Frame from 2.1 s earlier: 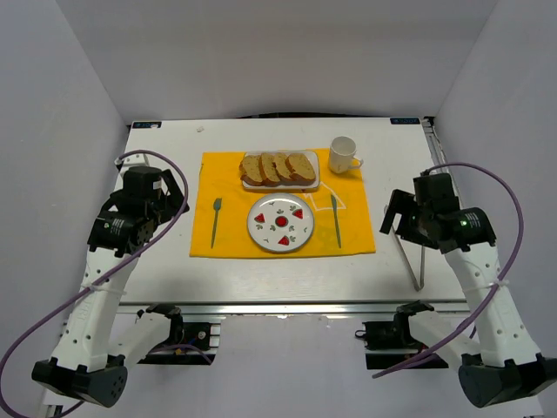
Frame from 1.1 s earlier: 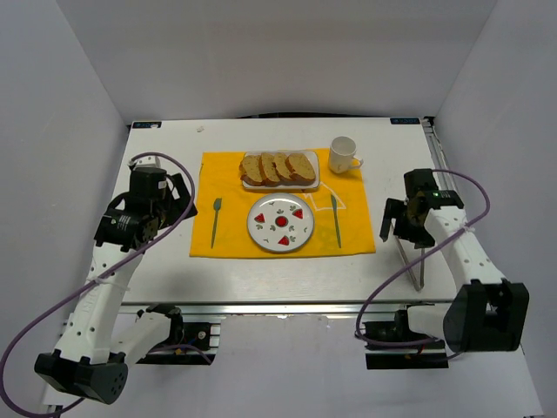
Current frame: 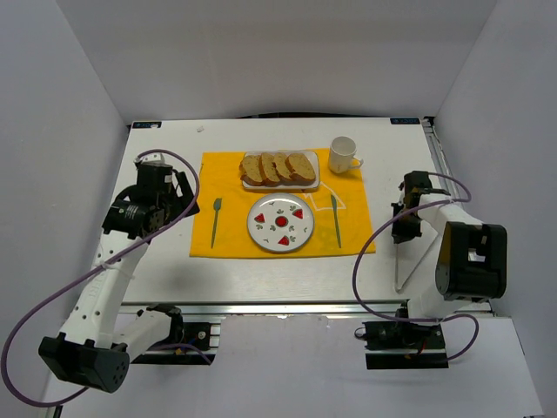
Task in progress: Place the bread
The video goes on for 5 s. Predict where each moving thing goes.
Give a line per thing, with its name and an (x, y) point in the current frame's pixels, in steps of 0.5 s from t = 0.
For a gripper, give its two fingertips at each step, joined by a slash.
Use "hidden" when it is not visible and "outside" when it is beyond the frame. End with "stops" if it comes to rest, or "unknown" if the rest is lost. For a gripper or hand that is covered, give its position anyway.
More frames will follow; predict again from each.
metal tongs: (412, 249) (410, 220) (407, 210) (406, 209) (406, 209) (406, 209) (406, 209) (405, 210) (405, 206) (410, 191) (378, 182)
robot's right gripper: (396, 241)/(396, 241) (396, 214)/(396, 214) (390, 204)/(393, 204) (388, 184)/(415, 191) (386, 224)/(412, 235) (382, 226)/(407, 237) (383, 226)/(407, 236) (386, 219)/(411, 229) (394, 218)/(409, 224) (405, 188)/(421, 195) (381, 195)/(397, 200)

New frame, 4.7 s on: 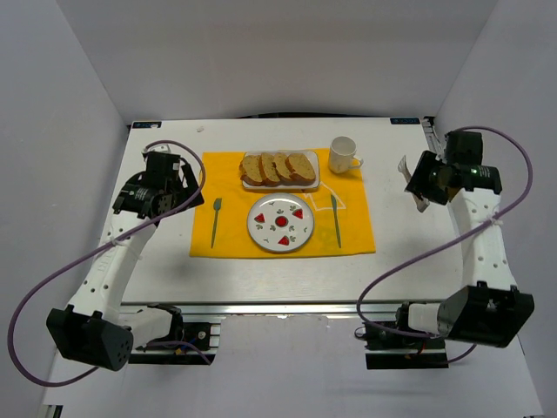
metal tongs: (414, 183) (350, 181) (320, 177) (312, 175) (311, 176) (313, 173) (318, 166) (309, 200) (304, 230) (297, 234) (295, 234)
bread slice: (300, 167) (300, 167) (300, 167) (300, 167) (298, 166) (296, 163) (302, 155) (285, 186) (283, 219) (278, 221) (277, 220)
robot's left gripper: (164, 209)/(196, 198) (162, 206)/(194, 196) (154, 209)/(187, 198) (153, 211)/(186, 200) (152, 213)/(185, 202) (151, 215)/(185, 204) (151, 215)/(185, 203) (152, 212)/(185, 201) (150, 213)/(183, 201) (146, 216)/(180, 203) (146, 215)/(179, 203)
robot's right gripper: (405, 189)/(422, 196) (350, 189)/(366, 191) (312, 186)/(326, 184) (308, 181)/(321, 178) (308, 184)/(317, 182) (310, 183)/(315, 182) (316, 172)/(321, 171) (309, 194)/(314, 192) (306, 242)/(311, 240) (297, 242)/(302, 240) (294, 243)/(299, 241)

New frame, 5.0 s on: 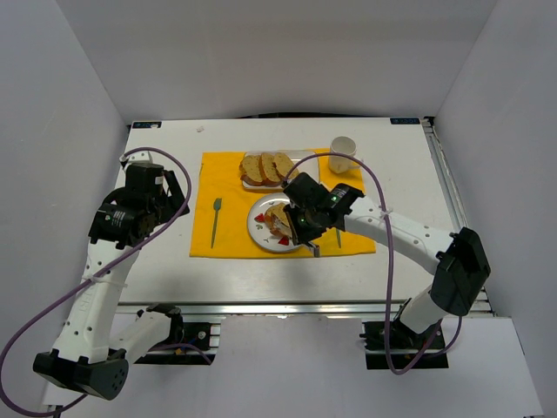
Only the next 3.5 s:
metal tongs: (295, 234) (293, 232) (292, 229) (355, 214) (421, 223) (429, 251) (421, 262) (421, 259)
robot's left gripper: (146, 215)/(179, 203) (146, 216)/(180, 204) (146, 217)/(180, 205) (148, 215)/(181, 204) (156, 210)/(189, 199) stops
robot's right gripper: (294, 243)/(299, 241) (289, 238)/(298, 235) (287, 240)/(299, 236) (308, 220)/(323, 220) (408, 229)/(420, 241) (408, 257)/(419, 271) (400, 255)/(418, 276) (406, 231)/(427, 253)

